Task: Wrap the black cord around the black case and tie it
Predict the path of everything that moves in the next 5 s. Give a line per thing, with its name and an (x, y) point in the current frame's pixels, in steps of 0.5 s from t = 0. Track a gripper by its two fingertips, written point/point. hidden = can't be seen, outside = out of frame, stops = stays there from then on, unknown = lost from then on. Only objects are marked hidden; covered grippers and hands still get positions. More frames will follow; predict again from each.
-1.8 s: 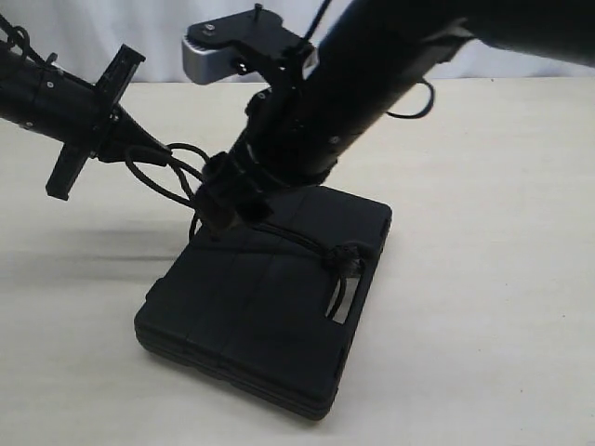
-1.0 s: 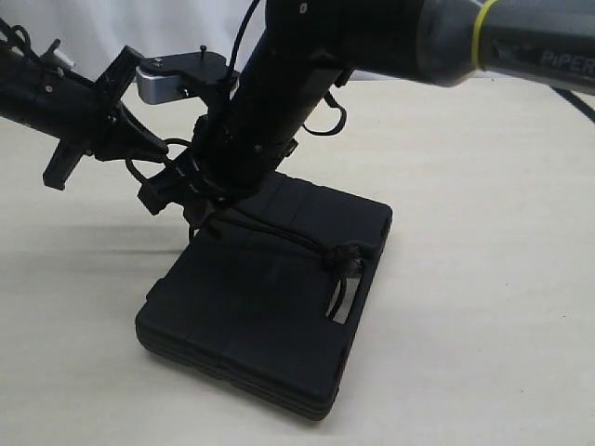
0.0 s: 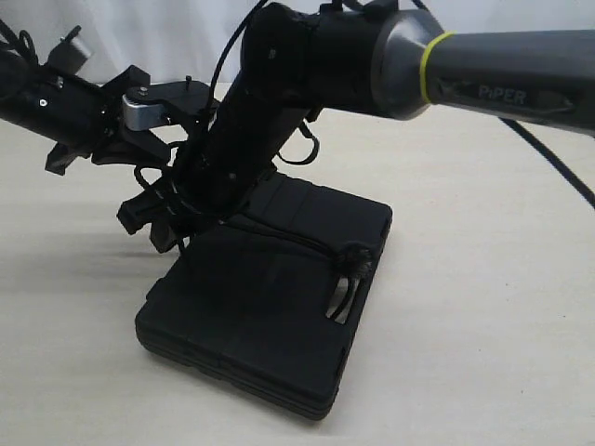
black cord: (249, 227) (251, 227) (254, 228) (269, 229) (272, 221) stops
robot's left gripper: (168, 158)/(169, 158) (161, 161)/(163, 160) (157, 156)/(166, 151) (156, 117)/(165, 120) (181, 154)/(186, 164) (192, 154)/(193, 168) (208, 121)/(209, 138) (224, 111)/(223, 129) (256, 136)/(253, 155) (254, 133)/(252, 147) (253, 138)/(253, 139)
robot's right gripper: (156, 245)/(192, 229) (166, 233)/(170, 231) (167, 237)/(171, 235) (170, 200)/(174, 198) (248, 140)/(251, 137) (266, 127)/(268, 123) (267, 127)/(270, 124) (270, 128)/(273, 124) (270, 127)/(273, 124) (270, 127)/(273, 124) (265, 134)/(300, 101)

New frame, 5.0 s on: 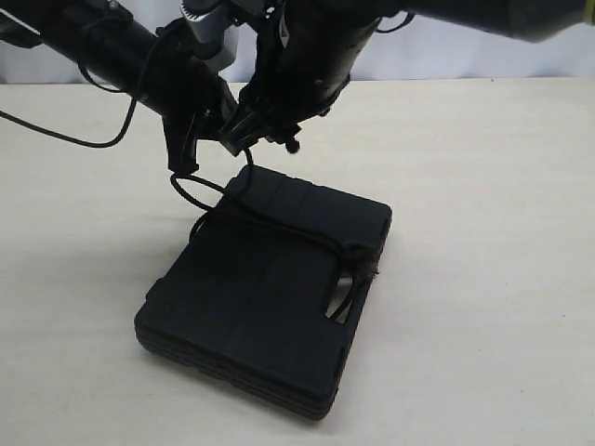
black plastic case: (265, 289) (265, 289) (265, 289) (272, 280) (305, 238) (319, 223) (304, 230) (296, 235) (300, 237) (313, 229) (324, 223)
black cord: (270, 220) (239, 202) (218, 200) (220, 197) (226, 184) (225, 185) (215, 194) (209, 198) (207, 198) (216, 192) (221, 190)
robot's left gripper: (253, 138)/(253, 139) (161, 85)/(162, 85) (96, 106)/(97, 107) (95, 106)/(97, 107) (44, 103)/(46, 103) (1, 148)/(3, 148) outside outside outside outside outside
robot's right gripper: (265, 134)/(300, 101) (377, 148)/(438, 118) (349, 297)/(408, 289) (337, 303)/(380, 303) (387, 251)/(406, 254) (396, 215)/(413, 218) (390, 218)/(433, 222) (371, 238)/(414, 238) (363, 240)/(376, 240) (386, 232)/(399, 234) (392, 230)/(405, 233)

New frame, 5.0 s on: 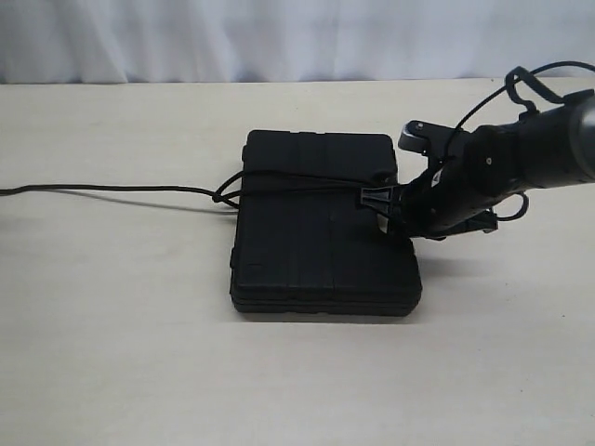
black plastic case: (324, 223) (312, 219) (299, 217) stops
black cord: (221, 190) (213, 188) (205, 188) stops
robot's left gripper: outside (60, 71)/(60, 71) (220, 71)/(220, 72) (184, 20)/(184, 20) (248, 136)/(248, 137) (207, 153)/(208, 153) (55, 309)/(55, 309) outside outside outside outside
robot's right gripper: (392, 230)/(405, 233) (368, 218)/(381, 220) (497, 206)/(501, 204) (494, 177)/(499, 176) (495, 131)/(500, 130) (496, 129)/(500, 128) (514, 240)/(518, 238) (550, 337)/(553, 336) outside outside outside

